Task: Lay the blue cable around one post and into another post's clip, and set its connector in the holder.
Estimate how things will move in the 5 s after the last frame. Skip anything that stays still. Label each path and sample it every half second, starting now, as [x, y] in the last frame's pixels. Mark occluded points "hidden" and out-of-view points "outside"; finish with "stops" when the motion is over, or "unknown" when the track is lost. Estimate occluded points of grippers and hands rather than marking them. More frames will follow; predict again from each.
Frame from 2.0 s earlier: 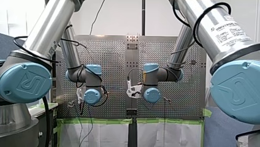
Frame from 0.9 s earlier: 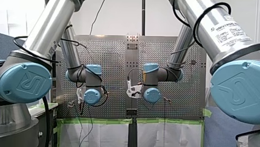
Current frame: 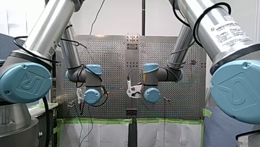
robot's right gripper: [141, 87] [141, 87] [141, 87] [141, 87] [141, 87] [141, 87] [141, 87] [141, 87] [141, 87] [141, 87] [138, 93]

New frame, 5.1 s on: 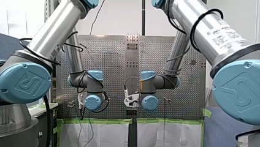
blue cable: [91, 123] [91, 123] [90, 124] [89, 121] [92, 116] [93, 109] [90, 100] [86, 91] [82, 82] [79, 77] [76, 74]
robot's left gripper: [103, 95] [103, 96] [103, 96] [100, 94] [101, 87] [101, 77] [96, 69] [92, 57] [87, 42] [80, 31] [80, 32]
robot's right gripper: [138, 96] [139, 105] [139, 105] [145, 102] [146, 92] [142, 81] [139, 66] [135, 51] [132, 43] [129, 38] [125, 35]

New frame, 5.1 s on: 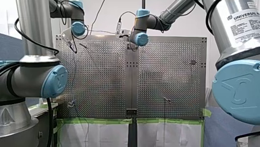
blue cable: [75, 74] [71, 75] [70, 75] [69, 76] [67, 76] [70, 77] [72, 78] [74, 79] [75, 80] [77, 79] [78, 78]
robot's left gripper: [79, 31] [75, 35] [72, 36] [72, 39] [72, 43] [73, 46] [74, 50] [76, 51] [76, 52] [77, 54] [79, 54]
robot's right gripper: [124, 34] [121, 34] [120, 36] [119, 36] [119, 40] [119, 42] [119, 47] [119, 48] [120, 55] [123, 61] [131, 67]

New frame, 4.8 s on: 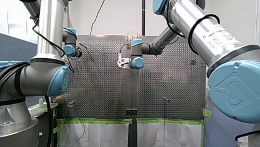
blue cable: [78, 79] [80, 76] [84, 74] [91, 73] [95, 72] [100, 72] [103, 72] [104, 74] [105, 75] [105, 77] [105, 78]
robot's left gripper: [79, 54] [78, 55] [78, 55] [79, 58] [79, 58] [79, 58] [79, 58] [80, 58] [81, 58] [82, 58] [83, 58]
robot's right gripper: [128, 64] [136, 70] [146, 75] [158, 79] [171, 85] [185, 97] [192, 102] [192, 108] [190, 109] [191, 116] [191, 117]

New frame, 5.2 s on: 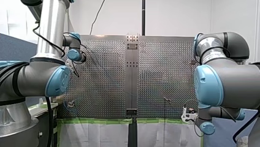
robot's left gripper: [84, 59] [85, 60] [82, 61] [82, 57] [80, 54] [72, 47] [73, 35] [79, 33] [83, 30] [83, 30] [82, 33]
robot's right gripper: [191, 113] [190, 111] [188, 111] stops

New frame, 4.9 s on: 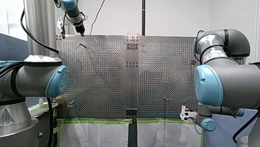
robot's left gripper: [82, 33] [83, 35] [81, 36] [78, 36] [77, 36] [75, 36] [75, 36] [75, 36] [77, 36] [83, 34] [92, 41]

